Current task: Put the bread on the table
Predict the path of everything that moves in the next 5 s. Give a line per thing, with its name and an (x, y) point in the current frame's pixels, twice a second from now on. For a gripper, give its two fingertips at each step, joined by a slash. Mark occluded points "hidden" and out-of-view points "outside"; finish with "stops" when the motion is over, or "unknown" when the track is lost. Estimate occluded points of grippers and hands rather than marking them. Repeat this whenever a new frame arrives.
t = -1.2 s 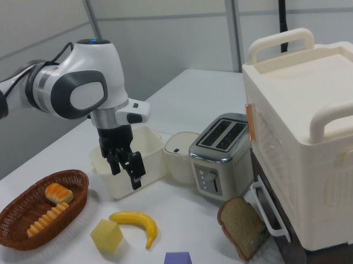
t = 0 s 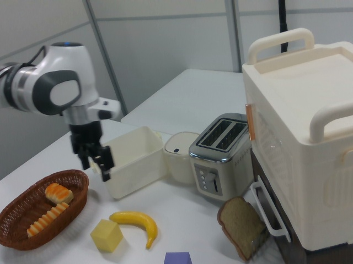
long ridged bread: (48, 219) (48, 219) (48, 219) (48, 219) (50, 218) (52, 217) (53, 216) (53, 216) (52, 215) (55, 219) (65, 230)
yellow banana: (141, 221) (141, 221) (141, 221) (141, 221) (141, 221) (141, 221) (141, 221) (141, 221) (141, 221) (144, 222) (152, 223)
gripper: (108, 180)/(89, 170) (63, 193)/(48, 186) (46, 212)/(33, 206) (54, 225)/(43, 220) (50, 208)/(49, 208) (69, 193)/(68, 192) (66, 194)/(50, 188) (47, 209)/(33, 204) (54, 221)/(42, 217) (49, 210)/(46, 209) (67, 192)/(65, 191)

